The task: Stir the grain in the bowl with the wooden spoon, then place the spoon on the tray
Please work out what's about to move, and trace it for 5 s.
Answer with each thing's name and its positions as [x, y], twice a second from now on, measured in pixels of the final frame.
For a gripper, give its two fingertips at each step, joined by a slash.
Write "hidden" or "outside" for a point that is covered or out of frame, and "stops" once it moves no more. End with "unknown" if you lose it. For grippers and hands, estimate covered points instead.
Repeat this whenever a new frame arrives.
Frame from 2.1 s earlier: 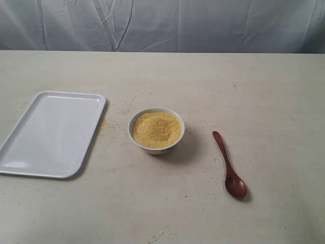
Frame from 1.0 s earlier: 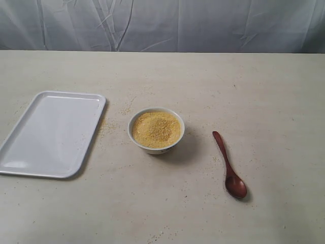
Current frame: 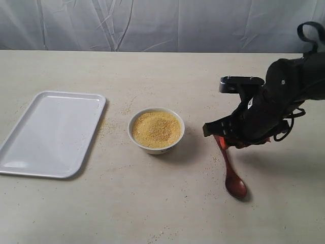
dark wooden spoon: [230, 167] [230, 167] [230, 165] [192, 97] [181, 93] [177, 106] [172, 119] [171, 122] stops
robot's right gripper: [221, 144]/[237, 142] [212, 146]/[227, 145] [216, 146]/[222, 145] [204, 63]/[209, 68] [183, 87]/[187, 92] [180, 104]/[186, 111] [173, 106]/[190, 123] [223, 92]/[223, 92] [217, 110]/[225, 115] [290, 78]/[290, 78] [222, 104]/[222, 104]

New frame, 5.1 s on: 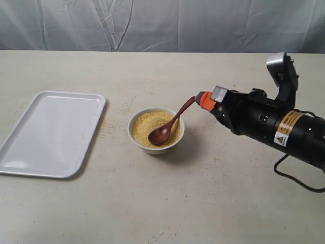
dark wooden spoon: [171, 122] [171, 122] [172, 122] [172, 121] [175, 107] [182, 88] [177, 91] [169, 99] [170, 86] [155, 79] [153, 99]
robot's right gripper: [201, 97]/[201, 97] [214, 102]/[215, 110] [195, 94]/[200, 108] [180, 91]/[185, 101] [187, 83]/[188, 86] [187, 55]/[189, 57] [166, 56]/[168, 56] [152, 69]/[155, 68] [153, 45]/[156, 44] [133, 51]/[135, 50] [128, 71]/[131, 69]

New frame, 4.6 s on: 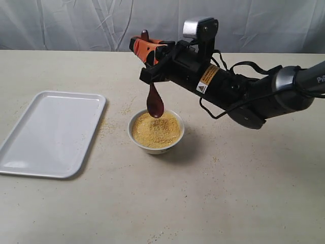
dark wooden spoon: [152, 78] [153, 104] [160, 93] [153, 88] [155, 95] [162, 98] [165, 97] [155, 74] [101, 53] [66, 84] [65, 123]
robot's right gripper: [132, 44]/[134, 43] [131, 74]/[134, 73] [137, 38]/[141, 36] [130, 70]/[133, 69] [137, 49]/[140, 48] [128, 69]/[131, 68] [148, 44]/[151, 43] [134, 49]/[137, 48] outside/[97, 1] [51, 71]/[54, 72] [56, 93]/[77, 95]

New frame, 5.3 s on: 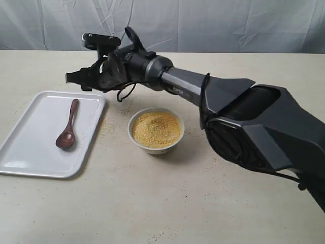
robot's right gripper: [83, 85]/[104, 84] [159, 67]/[159, 67] [265, 82]/[265, 82] outside outside outside outside outside outside outside outside

